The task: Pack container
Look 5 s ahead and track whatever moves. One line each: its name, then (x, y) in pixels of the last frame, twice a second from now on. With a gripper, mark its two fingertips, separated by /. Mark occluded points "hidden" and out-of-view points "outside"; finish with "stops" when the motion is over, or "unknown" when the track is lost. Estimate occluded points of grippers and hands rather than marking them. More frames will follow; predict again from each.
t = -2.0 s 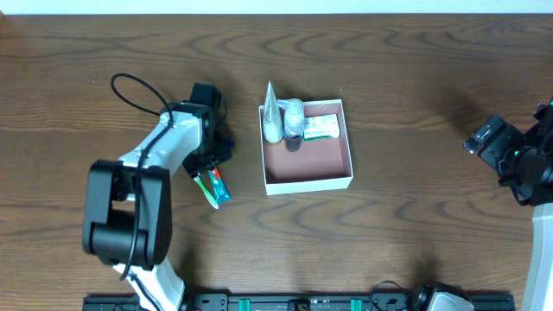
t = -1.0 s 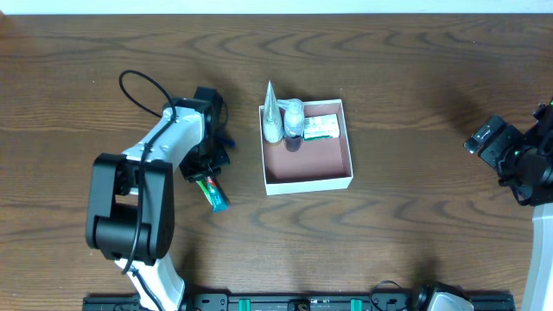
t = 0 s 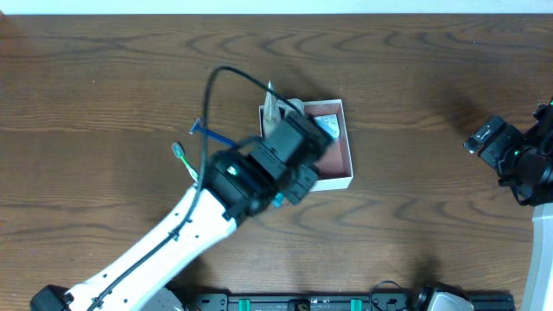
Colgate toothpaste tube: (302, 186) hidden hidden hidden hidden hidden (311, 172) stops
robot's left gripper: (305, 162)/(306, 163) (324, 169)/(324, 170) (321, 173)/(321, 175) (321, 170)/(321, 174) (321, 164)/(321, 178) (330, 134)/(336, 158) (182, 134)/(226, 140) (160, 151)/(202, 134) (181, 165)/(217, 148) (188, 187)/(222, 170) (195, 184)/(213, 175)

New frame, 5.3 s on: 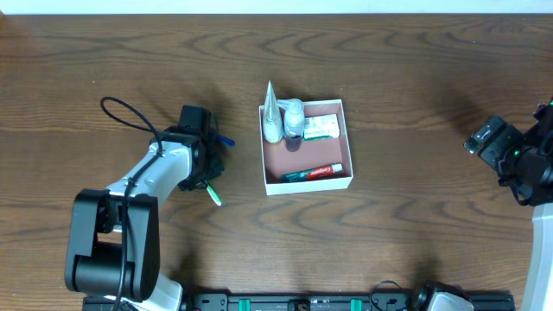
green and white toothbrush: (200, 173) (204, 170) (200, 152) (226, 120) (278, 134) (310, 153) (316, 163) (307, 158) hidden hidden (305, 162)
robot's left gripper: (199, 177)/(210, 172) (204, 175)/(205, 174) (200, 165)/(201, 165) (228, 129)/(229, 129) (276, 139)/(277, 140) (316, 157)/(316, 159) (312, 157)/(312, 158) (299, 151)/(299, 152) (299, 155)/(299, 156) (299, 150)/(298, 161) (326, 153)/(325, 165)

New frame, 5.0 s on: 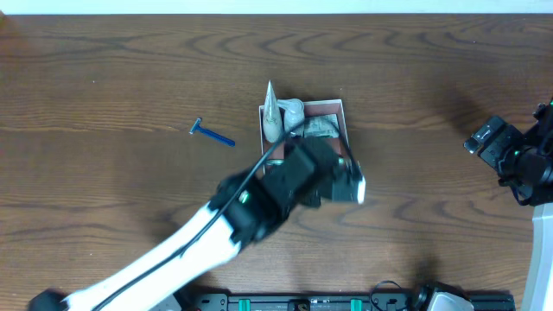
robot's left gripper: (326, 153)/(325, 165) (204, 98)/(254, 121) (171, 122)/(217, 104) (182, 132)/(217, 108) (200, 149)/(230, 124) (205, 144)/(232, 121) (201, 139)/(226, 118) (202, 140)/(226, 120) (203, 145)/(226, 124) (206, 144)/(219, 132) (208, 150)/(214, 146)

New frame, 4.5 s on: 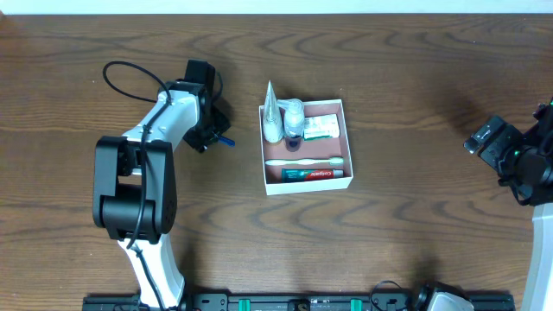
blue disposable razor: (212, 133) (210, 143) (209, 149) (201, 116) hidden hidden hidden hidden hidden (293, 155) hidden
robot's left gripper: (206, 144)/(219, 132) (208, 150)/(214, 146) (210, 154)/(212, 153) (201, 116)/(203, 116) (248, 96)/(250, 97) (318, 130)/(319, 131) (324, 147)/(324, 148) (308, 147)/(308, 148) (299, 145)/(299, 146) (300, 140)/(300, 154) (314, 141)/(313, 160)

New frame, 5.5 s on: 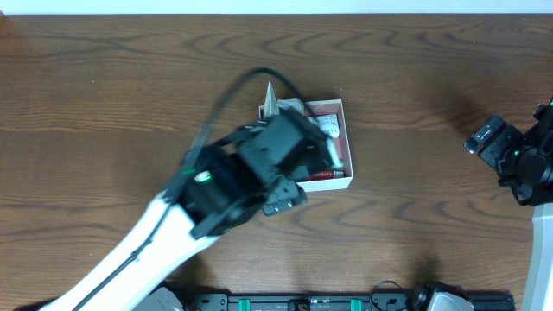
robot's left gripper: (278, 132)/(294, 183) (152, 129)/(214, 151) (116, 188)/(180, 209) (104, 193)/(166, 190) (122, 141)/(178, 145) (156, 157)/(204, 167) (171, 169)/(214, 177) stops
robot's right gripper: (474, 135)/(514, 169) (474, 135)/(514, 169) (474, 135)/(514, 169) (474, 135)/(514, 169) (474, 135)/(514, 169) (474, 135)/(514, 169) (474, 135)/(514, 169) (474, 135)/(514, 169) (474, 135)/(514, 169) (474, 135)/(513, 168) (424, 173)/(471, 190)

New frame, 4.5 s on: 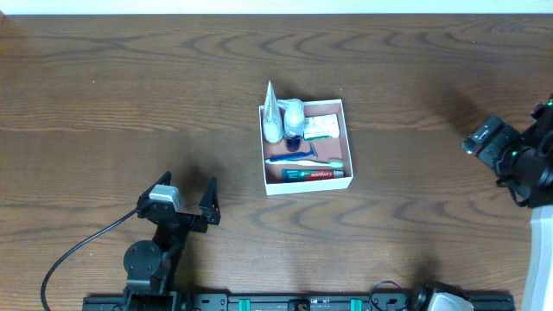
robot's right gripper: (473, 135)/(512, 168) (422, 178)/(469, 194) (404, 158)/(449, 155) (405, 169)/(453, 163) (396, 177)/(444, 169) stops

